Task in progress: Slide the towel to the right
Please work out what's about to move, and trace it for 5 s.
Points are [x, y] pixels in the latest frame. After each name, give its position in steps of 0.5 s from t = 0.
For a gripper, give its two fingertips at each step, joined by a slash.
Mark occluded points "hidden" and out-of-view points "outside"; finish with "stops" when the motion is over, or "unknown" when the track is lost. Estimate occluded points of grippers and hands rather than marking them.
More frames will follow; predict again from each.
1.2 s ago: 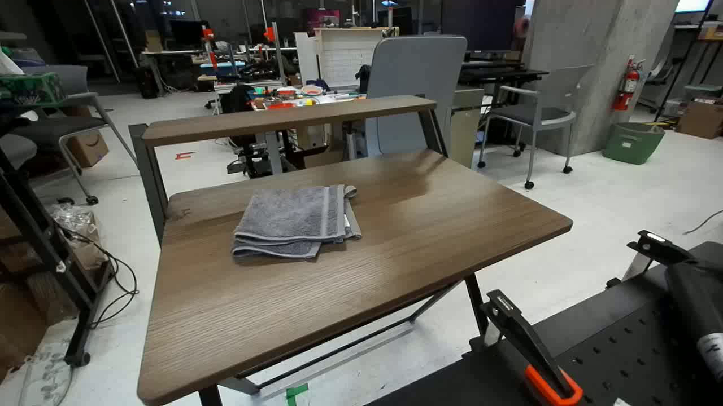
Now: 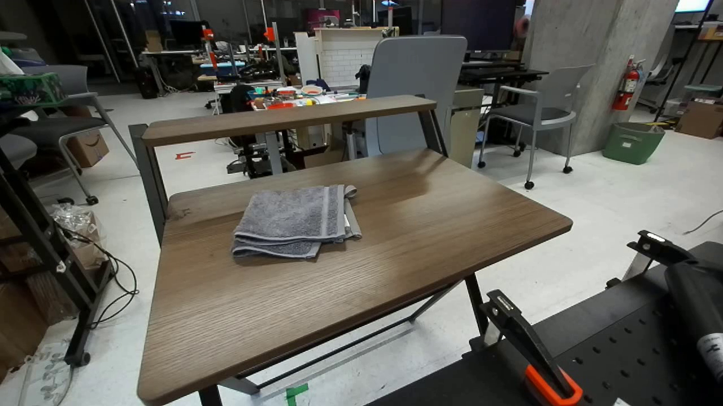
folded gray towel: [297, 221] [297, 221] [297, 221] [297, 221] [297, 221] [297, 221] [297, 221] [297, 221] [298, 220] [328, 208] [366, 198]
gripper: outside outside outside outside [522, 62]/[455, 71] [427, 146]/[365, 163] [380, 171]/[324, 186] [351, 183]/[300, 195] [345, 199]/[298, 210] [367, 193]/[324, 204] [431, 182]/[391, 190]

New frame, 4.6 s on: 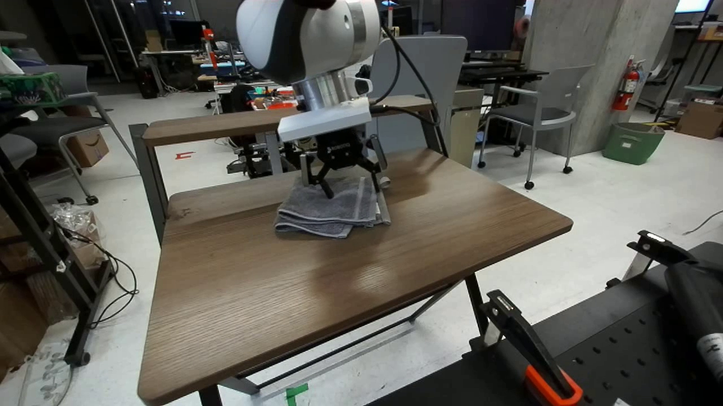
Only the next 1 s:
folded gray towel: [334, 205] [374, 196] [414, 186]
gripper: [377, 190]/[334, 201] [444, 181]/[405, 189] [468, 166]/[428, 173]

